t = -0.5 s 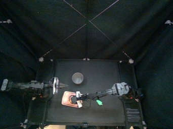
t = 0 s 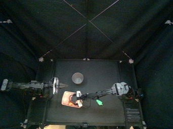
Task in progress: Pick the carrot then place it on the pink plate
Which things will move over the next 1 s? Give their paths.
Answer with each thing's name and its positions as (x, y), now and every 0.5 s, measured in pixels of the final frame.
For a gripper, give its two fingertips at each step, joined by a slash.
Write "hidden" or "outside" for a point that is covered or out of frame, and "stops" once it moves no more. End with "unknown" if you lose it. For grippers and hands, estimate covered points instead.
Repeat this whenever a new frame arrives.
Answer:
right gripper: (71, 96)/(72, 105) (77, 85)/(76, 93) (91, 84)/(91, 92)

